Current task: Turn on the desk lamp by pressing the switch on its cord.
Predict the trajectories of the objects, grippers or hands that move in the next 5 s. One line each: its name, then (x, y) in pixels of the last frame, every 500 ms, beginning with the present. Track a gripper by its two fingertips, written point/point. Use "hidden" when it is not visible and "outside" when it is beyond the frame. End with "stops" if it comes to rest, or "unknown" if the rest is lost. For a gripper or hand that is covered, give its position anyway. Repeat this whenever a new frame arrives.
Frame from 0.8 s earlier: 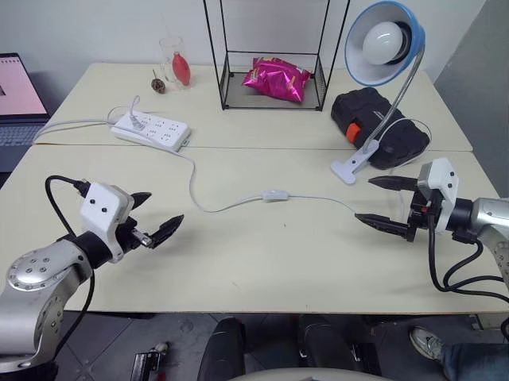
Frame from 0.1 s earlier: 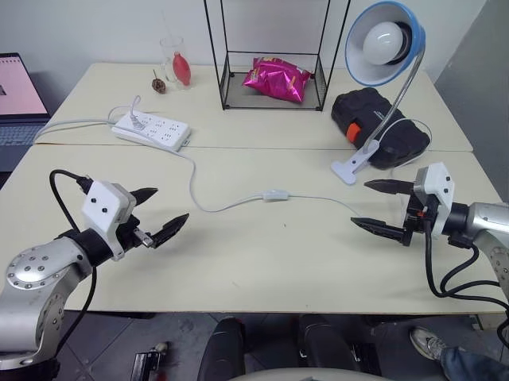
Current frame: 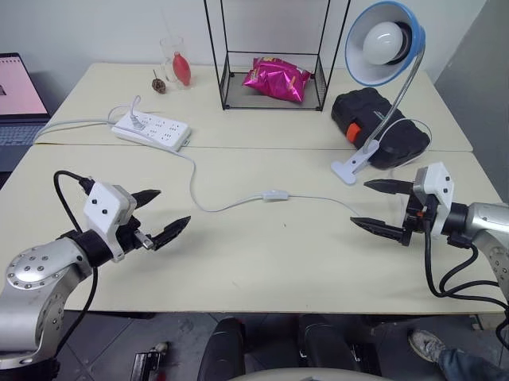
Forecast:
white inline cord switch: (275, 195) (275, 195) (275, 195) (275, 195) (281, 198) (282, 185) (286, 175) (285, 180) (284, 183) (285, 183) (286, 179)
left gripper: (161, 191)/(191, 216) (225, 175)/(246, 196) (256, 177)/(272, 191) (264, 187)/(278, 204) (272, 191)/(282, 204) (274, 181)/(282, 192) (278, 172)/(284, 185) (277, 178)/(284, 190) stops
right gripper: (363, 184)/(350, 218) (351, 183)/(333, 217) (335, 190)/(317, 225) (337, 191)/(318, 226) (336, 193)/(317, 228) (336, 199)/(313, 225) (282, 194)/(278, 185) (283, 189)/(276, 175) (284, 184)/(280, 172) (283, 184)/(279, 173) (283, 187)/(279, 177)

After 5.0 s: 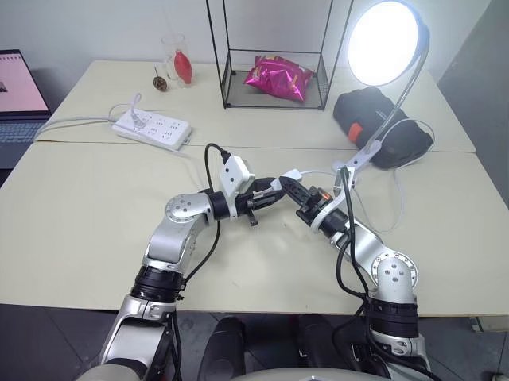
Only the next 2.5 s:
white inline cord switch: (286, 179) (283, 184) (280, 189) (278, 193) stops
left gripper: (278, 179)/(286, 191) (275, 183)/(284, 195) (273, 187)/(281, 198) (271, 190)/(279, 203) (269, 190)/(280, 209) (266, 187)/(281, 214)
right gripper: (283, 187)/(279, 177) (297, 189)/(286, 193) (311, 191)/(294, 209) (324, 188)/(305, 217) (328, 192)/(312, 225) (333, 191)/(318, 225)

